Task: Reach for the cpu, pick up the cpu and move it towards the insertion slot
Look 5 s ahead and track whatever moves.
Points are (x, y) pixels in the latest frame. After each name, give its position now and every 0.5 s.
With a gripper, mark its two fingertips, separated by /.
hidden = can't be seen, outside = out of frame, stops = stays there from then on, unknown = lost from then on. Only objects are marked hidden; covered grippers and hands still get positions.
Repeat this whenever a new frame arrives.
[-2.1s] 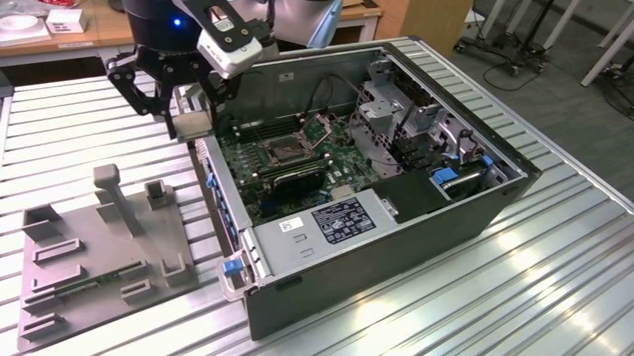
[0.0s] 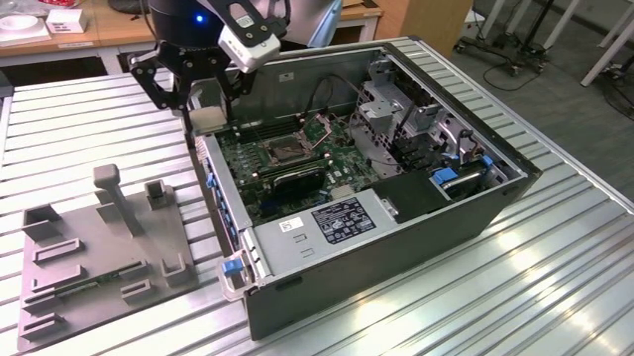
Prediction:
silver square CPU: (208, 120) (212, 118) (214, 117) (216, 117) (218, 116) (220, 115) (222, 115) (224, 114) (226, 113) stops
gripper: (227, 121)/(193, 128) (230, 120)/(196, 127) (232, 119)/(199, 126) (234, 119)/(201, 126) (235, 118)/(202, 125) (237, 118)/(204, 125) (239, 117)/(206, 124) (241, 117)/(209, 124) (243, 116)/(211, 123) stops

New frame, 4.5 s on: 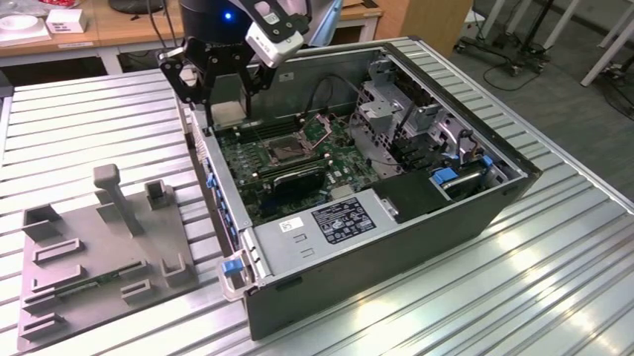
silver square CPU: (228, 113) (230, 112) (231, 111) (233, 111) (234, 110) (236, 109) (238, 109) stops
gripper: (245, 116)/(213, 122) (246, 115)/(214, 122) (248, 114)/(216, 121) (249, 113)/(218, 120) (251, 112)/(220, 119) (252, 112)/(221, 118) (254, 111)/(223, 118) stops

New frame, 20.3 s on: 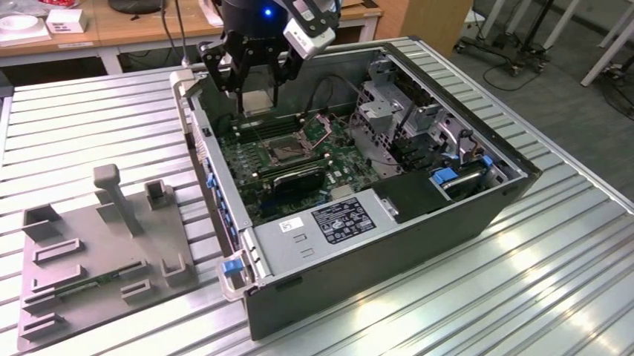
silver square CPU: (257, 102) (258, 101) (260, 100) (262, 99) (263, 99) (264, 98) (266, 97) stops
gripper: (271, 104)/(242, 110) (271, 104)/(243, 109) (273, 102)/(245, 108) (274, 102)/(246, 107) (276, 101)/(248, 106) (278, 100)/(250, 106) stops

